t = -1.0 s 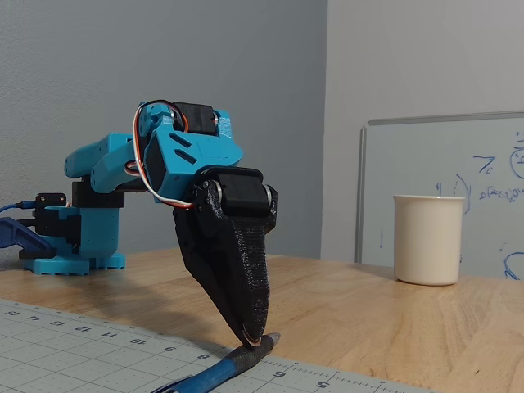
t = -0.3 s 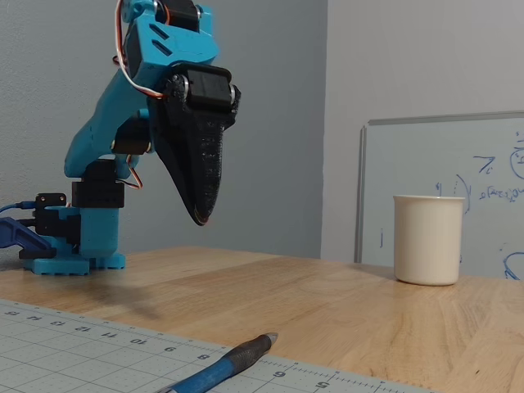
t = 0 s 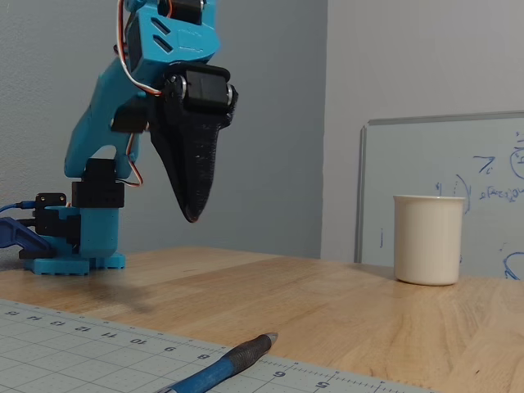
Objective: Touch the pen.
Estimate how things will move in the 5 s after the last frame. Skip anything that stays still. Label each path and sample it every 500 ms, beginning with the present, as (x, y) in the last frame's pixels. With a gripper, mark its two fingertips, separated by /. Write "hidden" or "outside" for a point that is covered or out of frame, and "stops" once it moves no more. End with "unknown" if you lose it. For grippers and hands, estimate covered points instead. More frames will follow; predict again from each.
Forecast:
blue pen with dark grip: (211, 374) (211, 374) (211, 374) (211, 374) (211, 374) (211, 374) (211, 374) (211, 374) (237, 376) (276, 373) (304, 370)
black robot gripper: (191, 222)/(193, 219) (152, 184)/(155, 182) (132, 210)/(134, 206) (140, 232)/(143, 229) (172, 168)/(176, 165) (242, 129)/(245, 123) (257, 206)/(261, 202) (256, 311)/(261, 307) (259, 340)/(264, 336) (259, 348)/(265, 343) (251, 351)/(257, 345)

